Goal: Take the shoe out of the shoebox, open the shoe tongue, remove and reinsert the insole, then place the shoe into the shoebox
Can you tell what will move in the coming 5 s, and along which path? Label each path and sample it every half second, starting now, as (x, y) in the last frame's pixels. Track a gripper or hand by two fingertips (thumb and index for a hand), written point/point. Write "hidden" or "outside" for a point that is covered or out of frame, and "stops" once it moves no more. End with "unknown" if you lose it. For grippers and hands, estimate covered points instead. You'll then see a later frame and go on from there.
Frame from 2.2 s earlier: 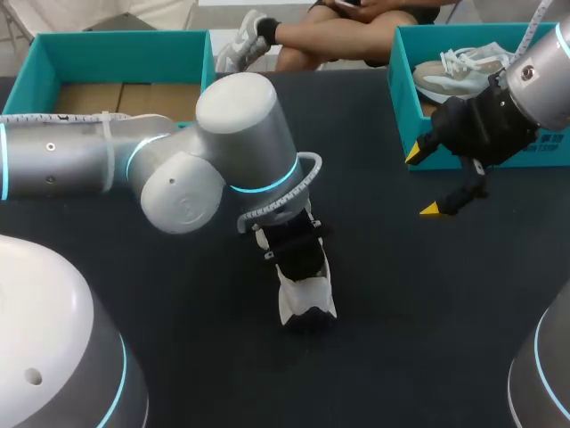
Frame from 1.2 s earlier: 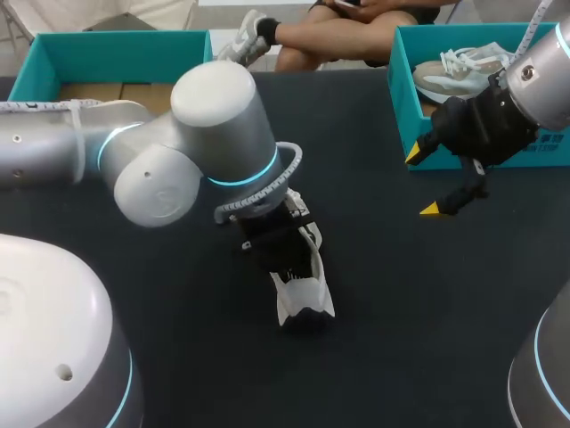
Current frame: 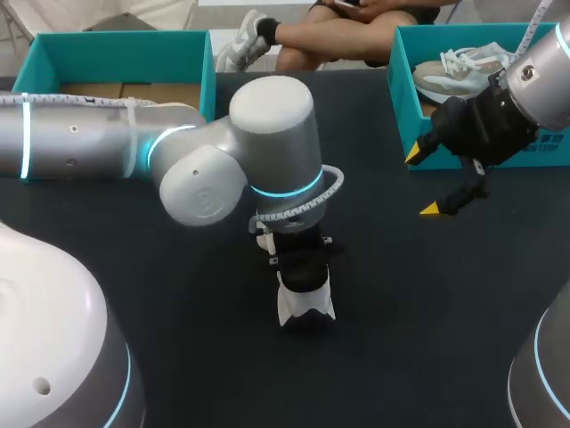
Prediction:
robot's left gripper: (308, 295)/(307, 295) (297, 278)/(296, 278) (295, 258)/(283, 260) (310, 255)/(264, 260) (308, 239)/(262, 244) (296, 209)/(249, 217) (283, 204)/(264, 207) (294, 214)/(276, 217) (308, 229)/(288, 231) (307, 252)/(287, 255) (299, 236)/(281, 239)

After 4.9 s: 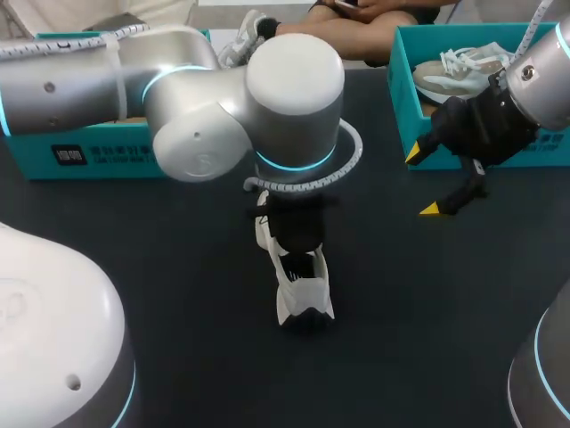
white sneaker with navy logo: (295, 252) (295, 252) (295, 252) (295, 252) (295, 252) (295, 252) (295, 252) (295, 252) (295, 252) (295, 252) (293, 240)
robot's left gripper: (301, 237)/(282, 240) (306, 245)/(287, 248) (299, 243)/(282, 246) (302, 248)/(281, 259) (309, 237)/(272, 270) (306, 241)/(288, 287) (309, 266)/(308, 308) (309, 281)/(310, 317) (305, 300)/(307, 325) (310, 318)/(311, 325) (300, 305)/(299, 312)

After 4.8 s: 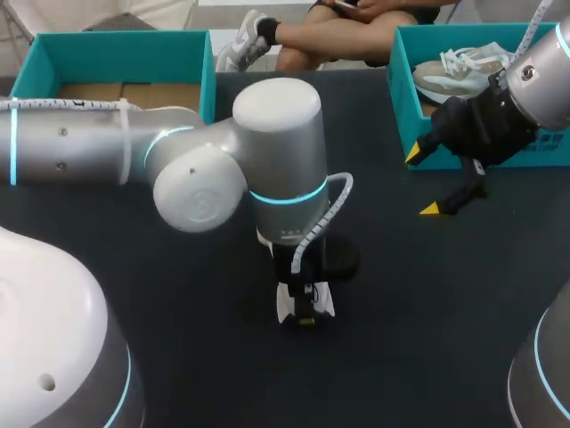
white sneaker with navy logo: (296, 251) (285, 217) (270, 191) (232, 179) (156, 150) (90, 117) (53, 95) (38, 83) (23, 61) (20, 38) (31, 35)
robot's left gripper: (307, 317)/(307, 324) (285, 276)/(283, 283) (269, 255)/(267, 262) (221, 243)/(218, 249) (123, 207)/(118, 212) (40, 173)/(34, 178) (7, 138)/(0, 142) (5, 137)/outside outside outside outside

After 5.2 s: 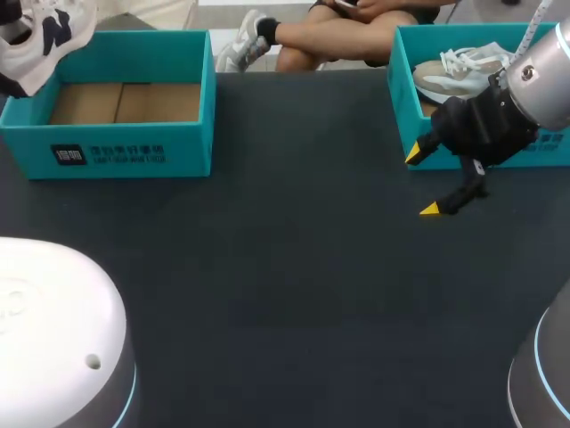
white sneaker with navy logo: (37, 37) (46, 37) (48, 43) (50, 48) (49, 48) (52, 50) (80, 69) (89, 78) (99, 94) (111, 109) (114, 121)
robot's left gripper: outside outside outside outside outside outside (4, 68)/outside (12, 73)/(4, 71) (28, 93)/(21, 91) (44, 116)/(36, 113) (47, 133)/(40, 131)

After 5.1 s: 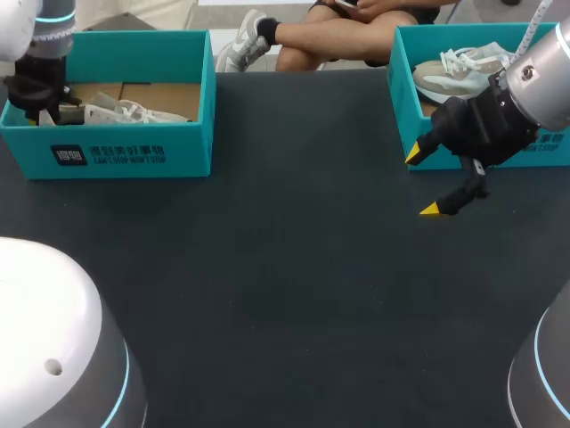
hand on the left: (344, 3)/(348, 14) (344, 3)/(348, 14) (344, 3)/(348, 14) (344, 3)/(348, 14) (344, 3)/(348, 14) (344, 3)/(348, 14) (344, 3)/(348, 14) (344, 3)/(348, 14) (344, 3)/(348, 14) outside (368, 25)/(360, 33)
robot's left gripper: (47, 136)/(40, 134) (57, 140)/(31, 132) (58, 113)/(33, 108) (54, 86)/(16, 82) (48, 85)/(1, 79) stops
robot's right gripper: (424, 216)/(411, 170) (424, 216)/(411, 170) (424, 216)/(411, 170) (419, 180)/(418, 136) (433, 103)/(454, 72) (427, 101)/(458, 76) (461, 68)/(502, 56) (487, 59)/(530, 59) (490, 59)/(533, 62) (510, 52)/(552, 59) (527, 54)/(552, 55)

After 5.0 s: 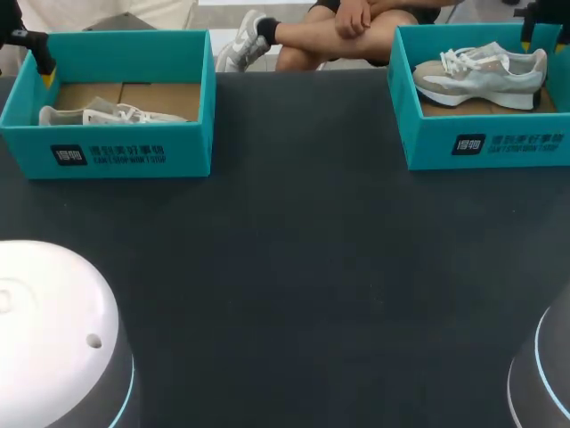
beige and white sneaker: (482, 78) (482, 78) (482, 78) (483, 76) (497, 46) (493, 23) (473, 41) (449, 67) (426, 93) (406, 109) (375, 142)
hand on the left: (368, 25)/(360, 33) (363, 46)/(353, 56) (363, 48)/(352, 56) (363, 47)/(353, 56) (361, 48)/(352, 55) (360, 45)/(350, 50) (359, 45)/(350, 52) (359, 46)/(349, 55) stops
robot's right gripper: (527, 54)/(552, 55) (530, 69)/(550, 70) (530, 76)/(549, 75) (539, 77)/(546, 76) (565, 49)/outside (565, 27)/outside outside (561, 49)/(568, 47) (507, 94)/(514, 92) (482, 112)/(489, 110) (475, 122)/(482, 121)

